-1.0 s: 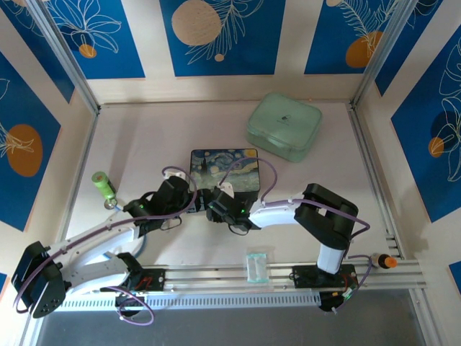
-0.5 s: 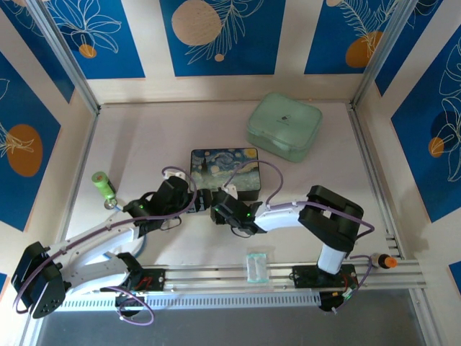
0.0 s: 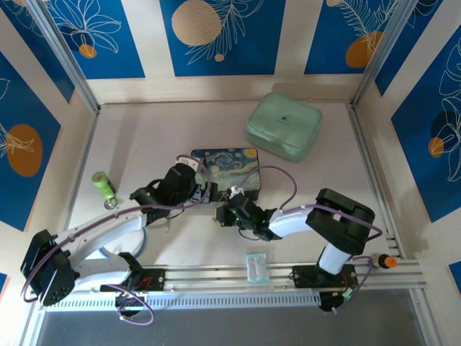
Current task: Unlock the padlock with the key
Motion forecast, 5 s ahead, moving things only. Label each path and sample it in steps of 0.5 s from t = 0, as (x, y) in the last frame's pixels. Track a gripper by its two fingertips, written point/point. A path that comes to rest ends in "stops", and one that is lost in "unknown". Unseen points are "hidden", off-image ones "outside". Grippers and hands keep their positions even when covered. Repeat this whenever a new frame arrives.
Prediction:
Starry Night tin box: (225, 174) (227, 172) (227, 171) (228, 170) (228, 168) (228, 166) (228, 164) (228, 163) (225, 163) (218, 164) (217, 164)
brass padlock with key: (219, 212) (218, 210) (219, 208) (223, 206) (225, 204) (227, 199) (230, 196) (234, 193) (246, 192) (252, 199) (260, 203)
robot's left gripper: (186, 180)/(211, 185) (205, 172)/(217, 189) (209, 179)/(214, 189) (211, 180)/(215, 189) (213, 182)/(216, 189) (215, 180)/(218, 186) (217, 178)/(220, 184) (219, 178)/(222, 184) (218, 178)/(221, 185) (207, 174)/(216, 189) (193, 170)/(210, 186)
robot's right gripper: (220, 211)/(222, 210) (218, 208)/(220, 208) (220, 207)/(222, 207) (225, 206)/(226, 207) (224, 203)/(225, 204) (225, 196)/(225, 197) (229, 191)/(230, 192) (234, 191)/(234, 192) (247, 186)/(247, 188) (249, 196)/(250, 197) (261, 203)/(266, 205)

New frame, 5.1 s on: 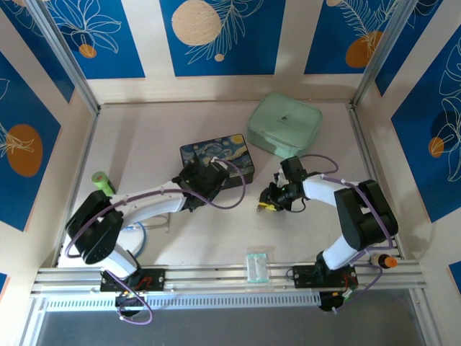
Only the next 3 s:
robot's left gripper: (191, 169)/(210, 184) (185, 166)/(209, 179) (168, 168)/(195, 175) (135, 174)/(163, 174) (127, 172)/(153, 171) (131, 167)/(156, 166) (132, 167)/(157, 166)
robot's right gripper: (262, 203)/(267, 206) (263, 208)/(272, 210) (266, 205)/(282, 208) (293, 169)/(319, 174) (310, 175)/(334, 182) (299, 155)/(322, 158) (298, 158)/(322, 160)

